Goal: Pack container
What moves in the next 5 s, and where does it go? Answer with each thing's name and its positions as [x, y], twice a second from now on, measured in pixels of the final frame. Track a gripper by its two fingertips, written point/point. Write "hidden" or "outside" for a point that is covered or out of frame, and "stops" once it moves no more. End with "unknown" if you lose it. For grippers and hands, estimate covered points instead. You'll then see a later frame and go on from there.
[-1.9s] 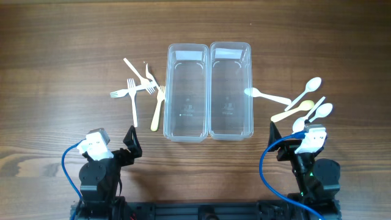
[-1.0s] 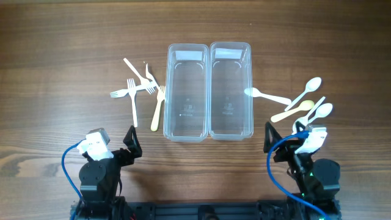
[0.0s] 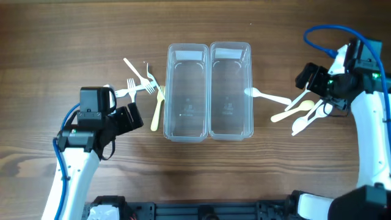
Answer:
white plastic spoon: [315, 118] [315, 118] [315, 118] [315, 118] [315, 119] [315, 120] [315, 123] [296, 112] [249, 80] [235, 95] [226, 104]
right gripper: [299, 81]/[318, 90] [321, 102]/[335, 124] [320, 110]/[328, 127] [313, 111]/[322, 125] [312, 113]/[321, 124] [312, 115]/[320, 124] [314, 117]/[320, 124] [295, 108]/[300, 114] [247, 82]/[253, 87] [274, 86]/[284, 94] [301, 92]/[313, 105]

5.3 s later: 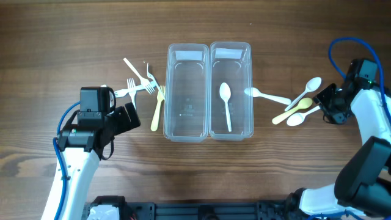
white plastic spoon: [308, 114] [308, 114] [303, 104] [298, 94] [293, 84] [230, 106] [235, 110] stops
yellow plastic spoon: [293, 110] [293, 110] [293, 110] [293, 110] [293, 110] [293, 110] [293, 110] [293, 110] [293, 110] [294, 115] [272, 106]
right gripper: [317, 99]/[327, 115] [312, 106]/[318, 115] [305, 98]/[311, 106] [299, 89]/[304, 97] [292, 81]/[297, 87] [229, 87]/[235, 92] [280, 76]/[294, 86] [285, 91]/[298, 103] [290, 103]/[301, 116] [291, 108]/[299, 118] [270, 104]/[276, 110]

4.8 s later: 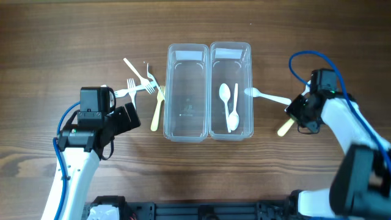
yellow plastic spoon: [295, 117] [238, 90] [216, 108] stops
translucent white plastic spoon: [305, 92] [305, 92] [305, 92] [305, 92] [305, 92] [307, 88] [300, 84] [232, 105] [219, 109] stops
right gripper: [291, 112]/[299, 119] [237, 92]/[243, 97] [225, 92]/[241, 101] [300, 84]/[313, 97] [298, 89]/[308, 100] [299, 89]/[307, 97] [294, 85]/[301, 91] [233, 88]/[243, 95] [255, 69]/[267, 81] [263, 85]/[270, 98] [270, 93]/[272, 104]

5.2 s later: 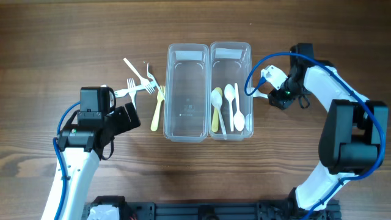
translucent white plastic spoon: [219, 109] [219, 109] [219, 109] [219, 109] [222, 110] [229, 112] stops
white spoon with thick handle: [266, 96] [277, 92] [281, 80] [255, 75] [220, 94] [224, 100] stops
left gripper: [132, 103]/[111, 101] [132, 103]/[111, 101] [132, 103]/[111, 101] [132, 103]/[111, 101] [133, 96]/[112, 96] [137, 79]/[114, 81] [138, 84]/[117, 90] [147, 92]/[130, 99] [151, 79]/[134, 86] [145, 56]/[127, 65] [145, 64]/[128, 78]
right gripper: [272, 94]/[272, 103] [277, 93]/[281, 96] [277, 85]/[284, 86] [250, 81]/[257, 84] [242, 85]/[251, 90] [309, 70]/[321, 82] [309, 71]/[321, 83] [309, 71]/[321, 83] [309, 72]/[321, 84] stops

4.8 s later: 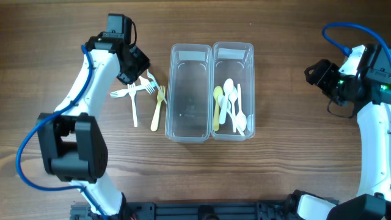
white plastic fork: [141, 78] [141, 77] [141, 77] [142, 69] [151, 62] [181, 82] [188, 86] [190, 86] stops
left gripper: [145, 62]/[127, 78] [144, 66]/[130, 78] [142, 69]/[132, 77] [142, 63]/[135, 68] [147, 52]/[139, 58] [162, 58]/[148, 66] [157, 67]/[141, 78] [161, 76]/[149, 83] [161, 78]/[152, 84] stops

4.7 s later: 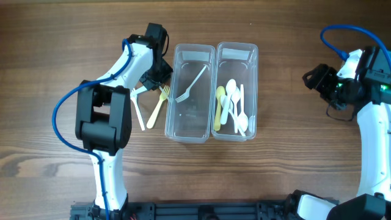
white plastic spoon: [236, 107] [237, 107] [237, 107] [238, 107] [238, 107] [239, 107] [241, 106] [244, 106] stops
white plastic spoon: [243, 111] [243, 111] [244, 112] [245, 112] [245, 112] [246, 111] [248, 111] [252, 110] stops
yellow plastic spoon: [219, 107] [220, 107] [221, 107] [221, 107] [222, 107] [222, 107] [225, 107] [228, 108] stops
translucent white plastic spoon: [232, 113] [233, 113] [233, 114] [234, 114] [234, 114] [235, 114] [237, 113] [241, 113] stops
white spoon with thick handle: [228, 100] [229, 100] [229, 101] [230, 101] [230, 101] [231, 101] [233, 101] [235, 100] stops
white plastic fork: [191, 86] [191, 86] [192, 86] [193, 86] [194, 86] [195, 87] [196, 88] [198, 88] [199, 88] [197, 87] [196, 86]
white plastic fork: [157, 81] [155, 83] [153, 84] [160, 86] [179, 88] [198, 90] [207, 90] [209, 90] [211, 90] stops
yellow plastic fork: [158, 107] [156, 107] [154, 106] [153, 106] [153, 106] [153, 106] [153, 106] [153, 106] [161, 106] [180, 104] [199, 102]
clear plastic container: [191, 94] [192, 94] [193, 94] [194, 94] [195, 94] [195, 94] [198, 94] [201, 94] stops
clear plastic container: [236, 92] [237, 92] [237, 92] [238, 92] [239, 92] [239, 92] [241, 92] [244, 91] stops
left gripper: [161, 79]/[153, 84] [159, 81]/[152, 86] [157, 83]/[150, 89] [160, 87]/[151, 93] [167, 95]/[155, 101] [175, 102]/[158, 109] [173, 106]/[157, 110] [164, 107]/[153, 105] [164, 103]/[153, 99] [177, 91]/[161, 90] [189, 78]/[169, 81]

